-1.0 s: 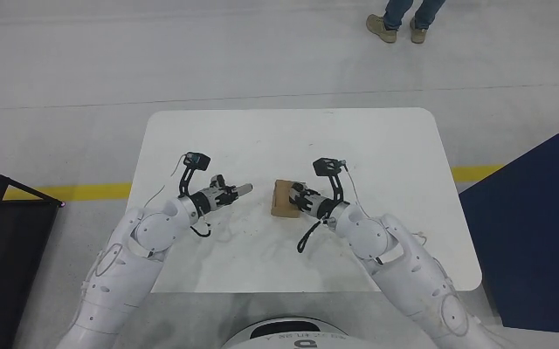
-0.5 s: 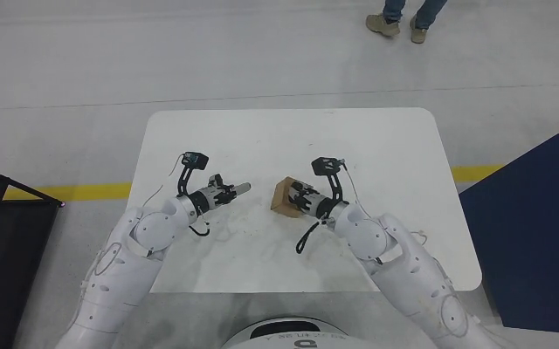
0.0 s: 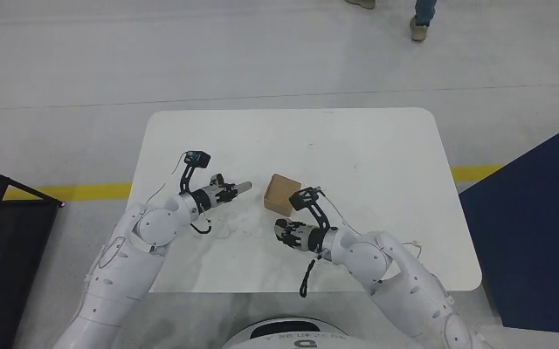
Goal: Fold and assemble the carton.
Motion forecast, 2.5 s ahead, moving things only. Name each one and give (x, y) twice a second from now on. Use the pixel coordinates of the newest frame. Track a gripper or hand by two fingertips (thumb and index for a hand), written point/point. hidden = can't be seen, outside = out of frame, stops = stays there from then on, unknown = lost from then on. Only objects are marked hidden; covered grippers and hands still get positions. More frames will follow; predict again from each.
robot's left gripper: (223, 181)/(254, 187) (220, 180)/(252, 186) (218, 177)/(250, 184) (225, 175)/(260, 188) (236, 177)/(270, 194) (236, 176)/(270, 194)
robot's right gripper: (272, 228)/(273, 228) (277, 227)/(277, 227) (298, 215)/(298, 215) (318, 180)/(318, 180) (297, 180)/(297, 180) (297, 181)/(297, 181)

